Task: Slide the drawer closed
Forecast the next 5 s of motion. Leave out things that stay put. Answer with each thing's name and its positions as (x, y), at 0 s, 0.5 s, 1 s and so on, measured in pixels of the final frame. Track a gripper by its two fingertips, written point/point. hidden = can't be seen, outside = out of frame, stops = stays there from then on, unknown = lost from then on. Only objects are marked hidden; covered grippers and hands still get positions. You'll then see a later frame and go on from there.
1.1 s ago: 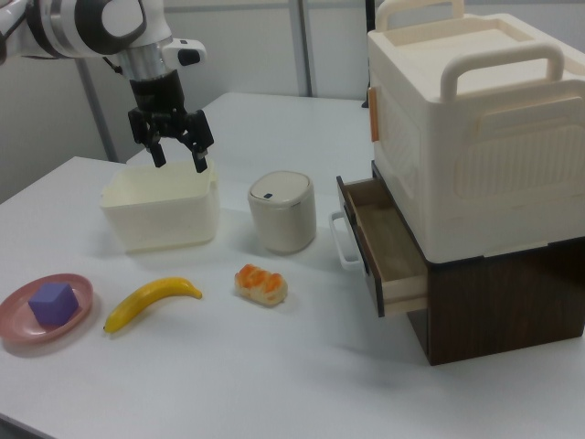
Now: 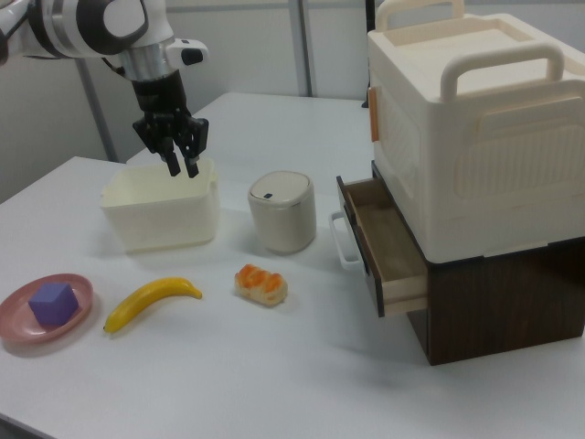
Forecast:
wooden drawer with white handle: (422, 235) (422, 235) (422, 235) (422, 235) (422, 235) (424, 235) (431, 234) (439, 232) (448, 231) (461, 229) (463, 229)
gripper: (194, 174)/(175, 173) (187, 176)/(186, 176) (217, 184)/(217, 184) (266, 215)/(266, 215) (301, 250)/(301, 250) (317, 258)/(317, 257) (325, 254)/(325, 254) (339, 256)/(339, 256) (362, 252)/(361, 251) (381, 258)/(381, 257) (382, 256)/(382, 255)

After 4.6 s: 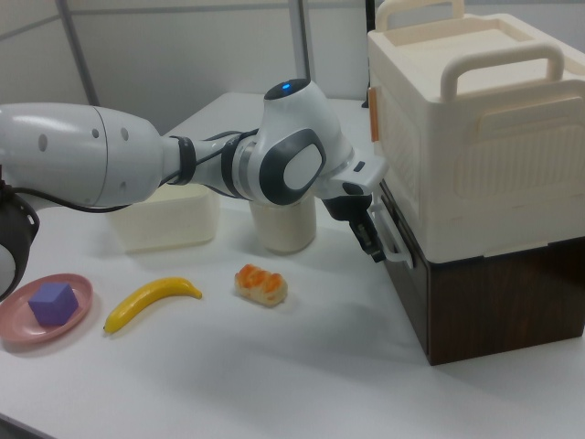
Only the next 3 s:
gripper: (381, 257)/(381, 257) (382, 256)/(382, 255) (338, 222)/(337, 221) (272, 202)/(268, 201) (236, 190)/(216, 186) (207, 179)/(173, 174) (207, 171)/(173, 167)

